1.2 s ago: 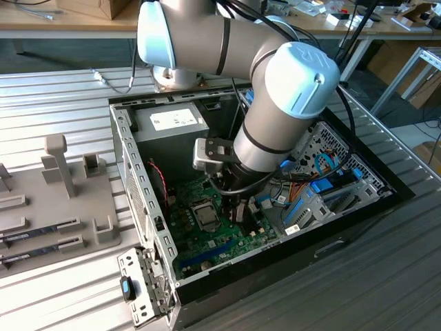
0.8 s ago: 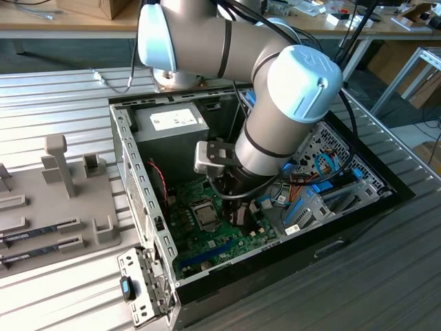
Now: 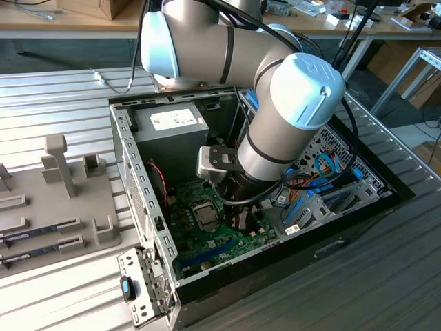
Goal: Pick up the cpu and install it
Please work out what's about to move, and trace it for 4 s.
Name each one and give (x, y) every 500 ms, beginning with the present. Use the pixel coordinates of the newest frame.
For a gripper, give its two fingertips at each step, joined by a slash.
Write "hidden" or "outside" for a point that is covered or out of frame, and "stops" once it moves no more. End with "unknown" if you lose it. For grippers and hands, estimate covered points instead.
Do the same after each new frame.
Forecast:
gripper: (225, 221)/(225, 221) (225, 222)/(225, 222) (227, 222)/(228, 222) (229, 222)/(229, 222) (228, 224)/(228, 224) (231, 217)/(232, 217) (234, 213)/(234, 213) (235, 209)/(235, 209) (239, 203)/(239, 203)

